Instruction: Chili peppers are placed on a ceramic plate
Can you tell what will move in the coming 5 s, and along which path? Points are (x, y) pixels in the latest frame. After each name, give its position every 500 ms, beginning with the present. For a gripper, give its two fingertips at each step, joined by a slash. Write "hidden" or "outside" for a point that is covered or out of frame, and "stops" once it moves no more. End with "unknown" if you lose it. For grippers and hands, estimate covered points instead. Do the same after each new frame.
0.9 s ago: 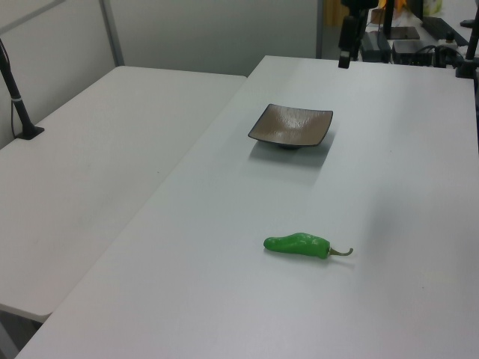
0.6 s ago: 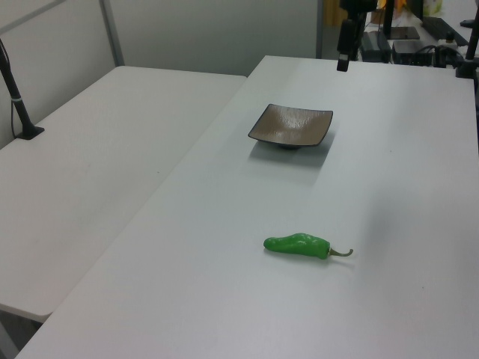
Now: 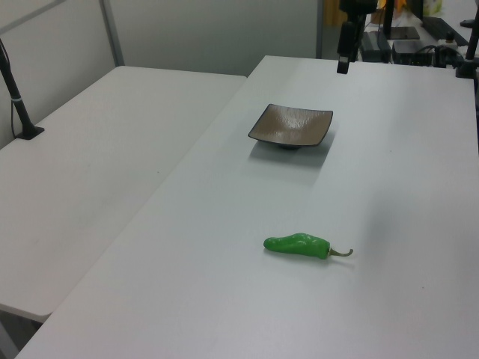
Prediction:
green chili pepper: (302, 245) (302, 245) (302, 245) (302, 245) (302, 245) (302, 245) (302, 245) (302, 243) (299, 228) (324, 157) (354, 91)
gripper: (349, 62)/(342, 73) (343, 74)/(337, 87) (336, 106)/(330, 122) (317, 157)/(310, 178) (305, 184)/(298, 209) (306, 213)/(301, 239) (307, 228)/(303, 255) (307, 241)/(306, 253) (303, 229)/(301, 240) (327, 161)/(326, 170) (357, 97)/(357, 104)

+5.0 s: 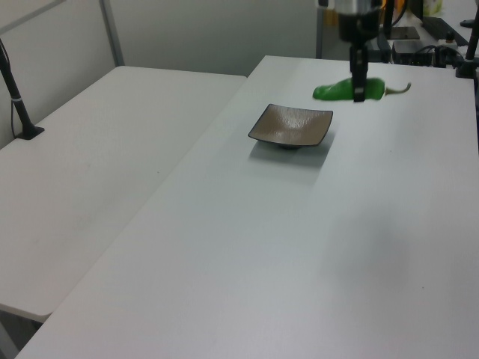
green chili pepper: (355, 90) (353, 69) (328, 69) (308, 85) (294, 103) (287, 119) (285, 125) stops
gripper: (358, 96)/(358, 103) (359, 74)/(358, 79) (332, 73)/(329, 78) (310, 87)/(306, 92) (297, 108)/(293, 113) (291, 119)/(287, 125) (291, 115)/(281, 128) (304, 84)/(295, 94) (354, 48)/(346, 56) (366, 49)/(358, 60) (351, 62)/(344, 75)

